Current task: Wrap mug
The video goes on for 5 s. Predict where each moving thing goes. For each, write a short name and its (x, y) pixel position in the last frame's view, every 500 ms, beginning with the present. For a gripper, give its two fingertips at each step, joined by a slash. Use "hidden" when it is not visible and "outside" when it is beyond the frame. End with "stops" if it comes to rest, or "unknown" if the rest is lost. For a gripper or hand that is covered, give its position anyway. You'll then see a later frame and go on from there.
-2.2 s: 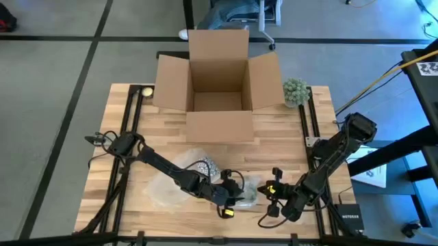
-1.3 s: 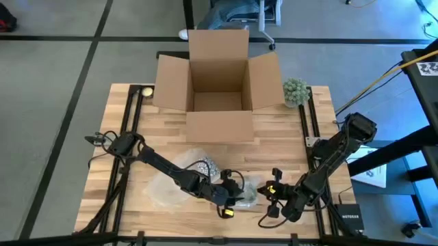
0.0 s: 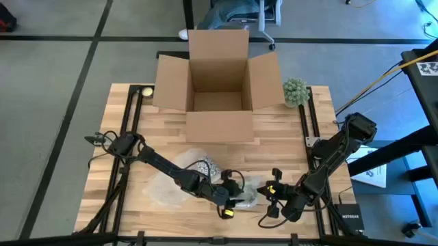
left gripper: (244, 191)/(244, 201) (242, 189)/(243, 200) (242, 186)/(244, 197) (243, 184)/(244, 195) (238, 187)/(239, 199) (225, 192)/(225, 203) (229, 193)/(228, 204) (233, 193)/(231, 204) stops
right gripper: (257, 189)/(257, 191) (256, 189)/(256, 191) (252, 190)/(252, 192) (246, 191)/(246, 193) (237, 184)/(237, 191) (236, 179)/(235, 191) (234, 179)/(234, 193) (233, 179)/(232, 194) (229, 179)/(228, 195) stops

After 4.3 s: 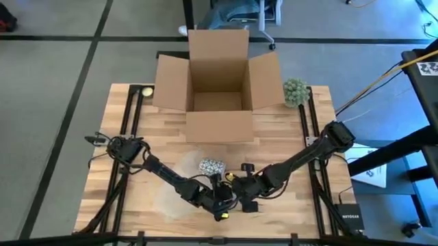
bubble-wrapped bundle: (242, 191) (242, 191) (242, 191) (242, 191) (243, 191) (246, 191) (252, 191) (255, 192) (258, 192) (258, 192) (245, 192)
left gripper: (233, 193)/(232, 204) (233, 193)/(232, 204) (233, 193)/(232, 204) (233, 193)/(232, 204) (233, 193)/(232, 204) (233, 193)/(232, 204) (233, 193)/(232, 204) (232, 193)/(232, 204) (232, 193)/(231, 204) (229, 193)/(228, 204) (214, 192)/(213, 205)
right gripper: (225, 180)/(225, 195) (226, 180)/(227, 196) (227, 181)/(228, 196) (229, 181)/(229, 196) (232, 183)/(233, 196) (236, 186)/(238, 197) (242, 189)/(244, 199) (245, 189)/(246, 199) (247, 189)/(248, 200) (248, 189)/(249, 200) (242, 188)/(243, 199)

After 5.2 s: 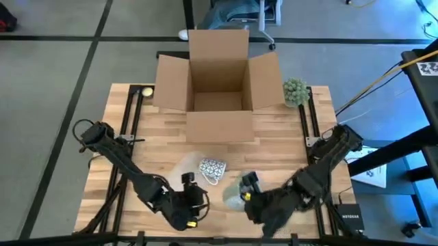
bubble-wrapped bundle: (240, 192) (234, 148) (229, 105) (226, 92) (225, 99) (223, 107) (222, 109) stops
patterned mug: (212, 169) (212, 169) (212, 169) (212, 169) (212, 169) (212, 169) (212, 169) (212, 169) (212, 169) (212, 169) (230, 173)
left gripper: (207, 192)/(207, 206) (202, 187)/(202, 200) (196, 182)/(198, 194) (193, 180)/(196, 191) (193, 180)/(196, 192) (192, 180)/(196, 192) (191, 180)/(194, 192) (190, 180)/(192, 192) (194, 183)/(194, 194) stops
right gripper: (240, 187)/(241, 198) (233, 147)/(233, 149) (226, 107)/(226, 100) (222, 92)/(223, 82) (221, 95)/(223, 83) (219, 97)/(223, 84) (224, 134)/(227, 133) (231, 180)/(231, 194) (227, 162)/(225, 174) (218, 158)/(217, 170) (234, 163)/(233, 172)

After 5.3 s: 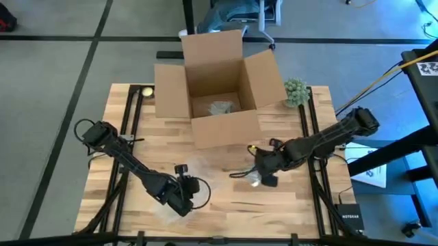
patterned mug: (255, 175) (270, 172) (276, 167) (276, 163) stops
bubble wrap sheet: (183, 188) (183, 189) (182, 190) (182, 190) (182, 190) (183, 189) (202, 192) (215, 193) stops
left gripper: (197, 183)/(196, 193) (198, 185)/(196, 195) (198, 191)/(193, 202) (198, 193)/(192, 204) (198, 190)/(193, 202) (195, 183)/(193, 193) (182, 172)/(181, 179) (181, 167)/(181, 171) (193, 169)/(193, 173) (190, 170)/(190, 178) (188, 173)/(188, 185)
right gripper: (255, 165)/(254, 174) (266, 163)/(265, 172) (268, 158)/(267, 168) (252, 159)/(252, 172) (225, 175)/(227, 187) (213, 175)/(214, 183) (226, 177)/(227, 182) (236, 178)/(237, 181) stops

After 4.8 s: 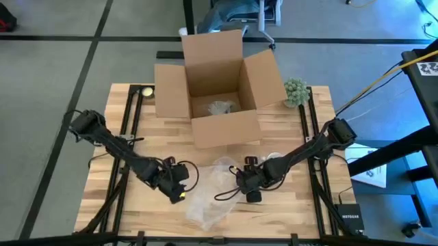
bubble wrap sheet: (214, 192) (214, 192) (214, 192) (212, 192) (210, 192) (208, 191) (204, 190) (195, 189) (185, 187) (195, 188) (203, 192)
left gripper: (188, 173)/(187, 185) (190, 173)/(189, 185) (193, 177)/(193, 187) (194, 181)/(194, 186) (193, 178)/(193, 180) (191, 171)/(191, 174) (181, 169)/(181, 172) (164, 169)/(164, 172) (160, 162)/(160, 164) (164, 154)/(164, 156) (169, 153)/(169, 155)
right gripper: (234, 176)/(235, 179) (234, 177)/(234, 180) (233, 177)/(234, 180) (232, 177)/(233, 180) (231, 178)/(231, 181) (230, 179)/(231, 182) (232, 177)/(232, 180) (230, 165)/(230, 172) (220, 159)/(220, 172) (226, 168)/(227, 176) (231, 167)/(231, 169)

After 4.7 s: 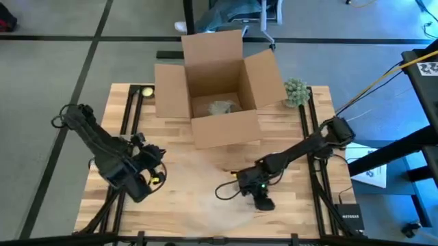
bubble wrap sheet: (205, 191) (202, 193) (199, 195) (188, 189) (183, 189) (189, 182) (184, 181) (187, 180) (197, 179) (203, 179) (204, 180)
left gripper: (166, 150)/(166, 152) (171, 154)/(172, 157) (177, 159)/(178, 161) (172, 154)/(172, 156) (172, 159)/(172, 161) (165, 150)/(166, 153) (169, 154)/(170, 156) (168, 153)/(168, 156) (164, 150)/(165, 153) (169, 156)/(170, 159) (172, 161)/(173, 163)
right gripper: (232, 172)/(233, 174) (230, 163)/(231, 166) (227, 154)/(229, 157) (222, 152)/(223, 161) (220, 154)/(222, 164) (231, 163)/(233, 165) (223, 151)/(226, 161) (229, 151)/(231, 161) (226, 154)/(228, 164) (237, 162)/(239, 172) (244, 188)/(246, 198)

